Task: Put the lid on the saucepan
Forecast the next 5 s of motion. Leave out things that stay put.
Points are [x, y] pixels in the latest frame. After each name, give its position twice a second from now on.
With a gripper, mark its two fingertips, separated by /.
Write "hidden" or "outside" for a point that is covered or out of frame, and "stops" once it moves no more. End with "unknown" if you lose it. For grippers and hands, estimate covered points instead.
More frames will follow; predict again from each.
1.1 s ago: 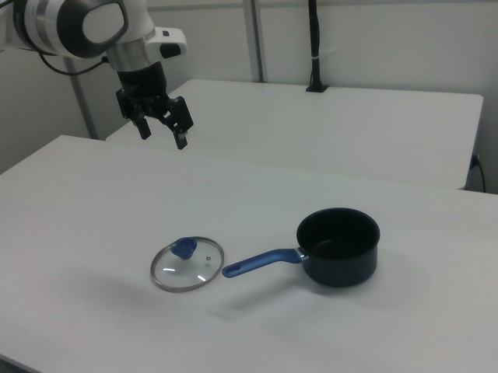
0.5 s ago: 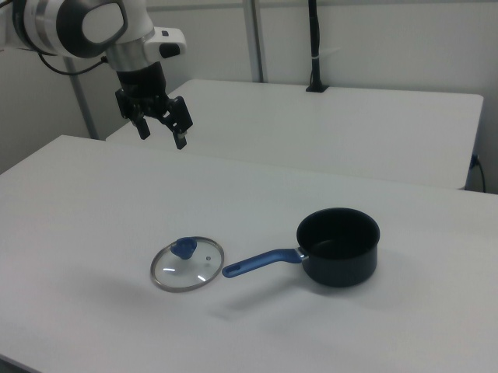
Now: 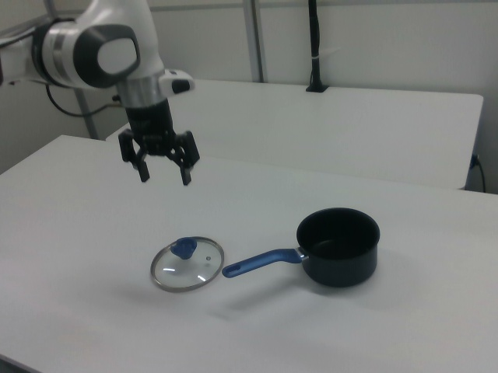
glass lid with blue knob: [188, 263] [188, 263] [188, 263] [187, 238] [228, 207] [310, 190] [336, 217] [334, 233] [333, 237] stops
gripper: [187, 182]/[149, 180] [207, 229]/[173, 224] [201, 256]/[172, 247] [199, 247]/[181, 242] [213, 172]/[194, 167] [319, 180]/[299, 174] [350, 212]/[329, 206] [349, 228]/[328, 223] [357, 222]/[322, 214] [271, 161]/[244, 146] [171, 157]/[148, 144]

